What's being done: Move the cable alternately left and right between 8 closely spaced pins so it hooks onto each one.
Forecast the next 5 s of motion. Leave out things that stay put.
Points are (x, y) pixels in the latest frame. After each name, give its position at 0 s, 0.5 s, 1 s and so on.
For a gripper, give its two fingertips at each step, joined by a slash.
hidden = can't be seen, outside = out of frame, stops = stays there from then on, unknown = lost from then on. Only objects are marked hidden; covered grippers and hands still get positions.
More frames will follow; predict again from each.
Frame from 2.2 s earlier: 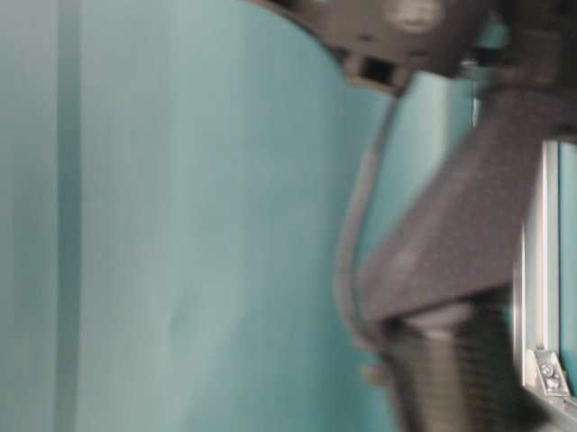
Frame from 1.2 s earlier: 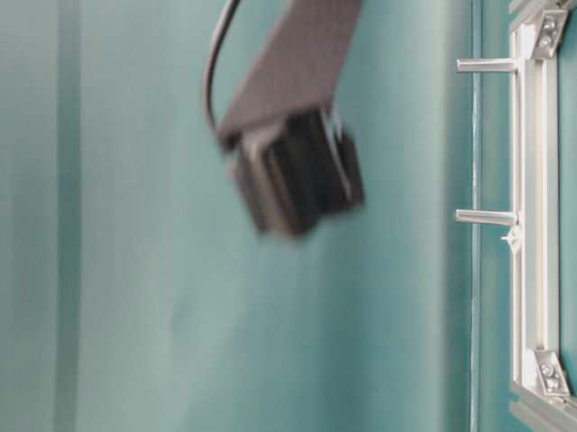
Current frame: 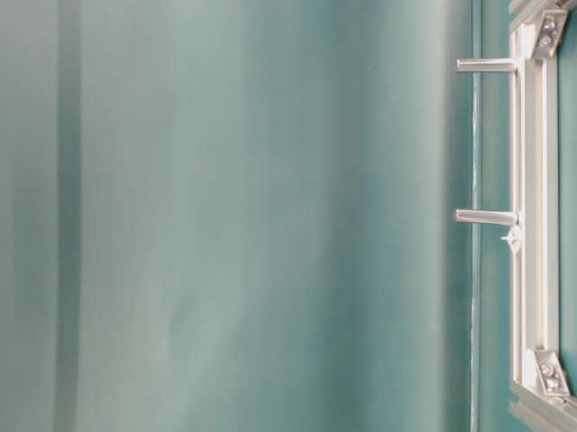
robot's right gripper: outside outside outside outside outside outside (561, 9)/outside (565, 129)/(571, 96) (565, 155)/(573, 121) outside outside

